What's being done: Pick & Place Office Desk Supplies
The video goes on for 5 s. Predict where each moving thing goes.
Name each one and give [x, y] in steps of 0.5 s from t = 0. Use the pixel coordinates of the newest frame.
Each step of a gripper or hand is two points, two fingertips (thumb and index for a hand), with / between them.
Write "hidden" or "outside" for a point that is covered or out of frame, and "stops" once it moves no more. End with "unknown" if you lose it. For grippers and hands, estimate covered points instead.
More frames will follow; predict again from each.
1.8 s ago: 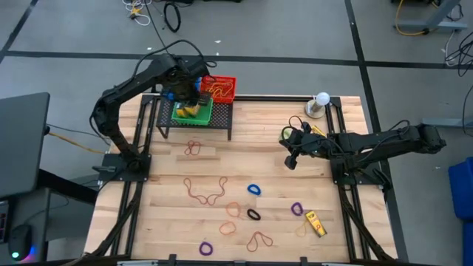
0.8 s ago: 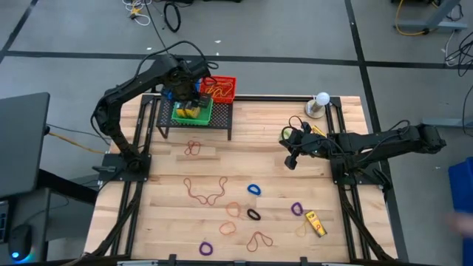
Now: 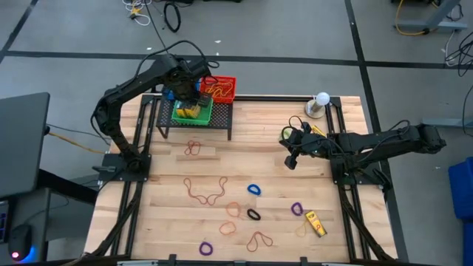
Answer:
hand on the left: outside outside outside outside outside [445, 175]/[436, 179] [414, 123]/[406, 127] [383, 70]/[376, 75] [355, 36]/[349, 41] [327, 7]/[322, 11] outside
hand on the right: outside outside outside outside outside [440, 169]/[433, 170] [412, 119]/[405, 120] [383, 68]/[377, 70] [356, 34]/[350, 36] [328, 4]/[322, 7] outside
robot's left gripper: [189, 103]/[194, 104] [187, 103]/[191, 104] [185, 102]/[189, 103] [185, 102]/[190, 104] [183, 100]/[192, 103] [195, 80]/[203, 85] [249, 130]/[249, 131] [236, 154]/[236, 154] [221, 163]/[221, 164] [214, 170]/[214, 171] [215, 170]/[215, 170]
robot's right gripper: [279, 142]/[279, 142] [279, 142]/[279, 142] [279, 142]/[279, 142] [279, 142]/[279, 142] [279, 142]/[279, 142] [279, 142]/[279, 142] [279, 142]/[279, 142] [277, 146]/[277, 146] [275, 169]/[275, 169] [264, 198]/[265, 195] [254, 217]/[257, 211]

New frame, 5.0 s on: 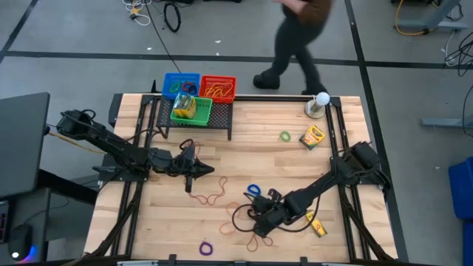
black hair tie: [253, 214] [253, 214] [251, 210] [243, 176] [239, 156] [234, 135] [235, 138] [233, 143] [229, 136] [222, 112] [186, 81]
robot's left gripper: [215, 170]/[215, 170] [215, 170]/[215, 170] [215, 165]/[215, 166] [216, 155]/[216, 156] [215, 147]/[218, 147] [227, 134]/[230, 133] [231, 134]/[234, 134] [233, 136]/[233, 137] [233, 133]/[233, 133] [224, 106]/[225, 107] [180, 71]/[181, 71]
robot's right gripper: [254, 217]/[257, 211] [254, 214]/[256, 210] [254, 211]/[254, 210] [246, 178]/[246, 178] [234, 146]/[235, 145] [236, 137]/[237, 137] [235, 138]/[236, 137] [233, 141]/[233, 139] [231, 150]/[235, 145] [232, 151]/[232, 151] [232, 151]/[232, 150]

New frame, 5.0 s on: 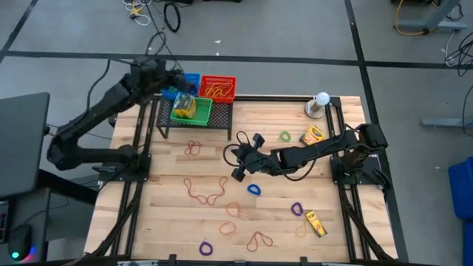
robot's left gripper: [180, 71]/[181, 71] [181, 74]/[183, 74] [179, 75]/[185, 75] [175, 69]/[179, 69] [195, 78]/[195, 78] [213, 116]/[213, 116] [208, 159]/[208, 160] [202, 188]/[201, 193] [196, 194]/[196, 198] stops
robot's right gripper: [232, 151]/[232, 150] [232, 145]/[233, 145] [232, 145]/[232, 145] [232, 145]/[232, 145] [235, 141]/[235, 141] [254, 146]/[254, 145] [263, 143]/[263, 143] stops

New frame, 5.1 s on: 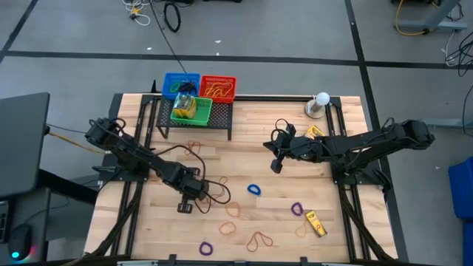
red rubber band: [195, 191] [202, 177] [210, 145] [218, 113] [223, 88] [221, 89] stops
robot's left gripper: [196, 197]/[196, 197] [208, 175]/[208, 175] [217, 112]/[217, 112] [222, 78]/[222, 78] [220, 83]/[221, 84] [221, 83]/[225, 85] [243, 108]/[243, 109] [244, 127]/[244, 127] [243, 133]/[243, 134] [233, 144]/[233, 144] [233, 145]/[233, 146]
robot's right gripper: [263, 145]/[263, 144] [263, 145]/[263, 144] [264, 141]/[264, 140] [265, 138]/[265, 138] [265, 138]/[265, 138] [265, 138]/[265, 138] [264, 140]/[265, 140] [264, 141]/[265, 140] [264, 146]/[264, 146] [268, 155]/[268, 155] [291, 194]/[291, 191]

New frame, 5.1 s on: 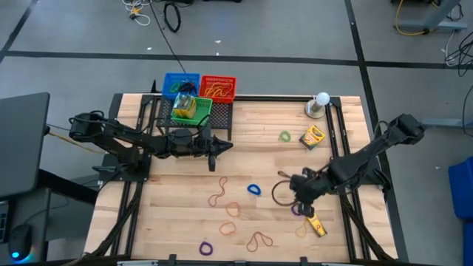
blue hair tie: [254, 189] [254, 189] [254, 189] [254, 189] [254, 189] [254, 189] [254, 189] [251, 182] [247, 170] [242, 162] [239, 159]
robot's left gripper: [233, 145]/[233, 146] [233, 151]/[233, 152] [233, 152]/[233, 152] [224, 167]/[225, 168] [232, 173]/[232, 173] [228, 173]/[228, 173] [230, 171]/[230, 171] [231, 166]/[231, 167] [235, 164]/[236, 165] [236, 159]/[239, 161] [237, 160]/[238, 160]
robot's right gripper: [295, 200]/[295, 196] [288, 208]/[288, 203] [278, 191]/[279, 191] [276, 180]/[276, 179] [268, 180]/[268, 180] [259, 186]/[262, 183] [257, 188]/[260, 184] [257, 186]/[257, 185] [251, 166]/[252, 165] [243, 159]/[244, 158] [241, 158]/[243, 156]

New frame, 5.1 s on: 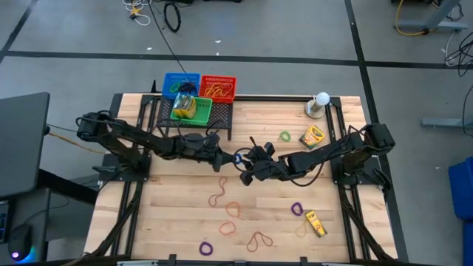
blue hair tie: [238, 159] [227, 132] [197, 83] [178, 76] [177, 86] stops
robot's left gripper: [236, 159]/[236, 159] [225, 132]/[225, 132] [196, 77]/[196, 77] [179, 73]/[179, 73] [173, 79]/[177, 79] [171, 73]/[175, 74] [195, 95]/[196, 96] [217, 135]/[218, 135] [223, 170]/[223, 170] [218, 192]/[220, 196] [221, 193]/[224, 197]
robot's right gripper: [240, 159]/[243, 156] [241, 159]/[244, 156] [241, 157]/[242, 156] [242, 156]/[242, 156] [242, 156]/[242, 156] [242, 154]/[243, 154] [261, 138]/[261, 138] [274, 143]/[275, 142] [275, 151]/[275, 151] stops

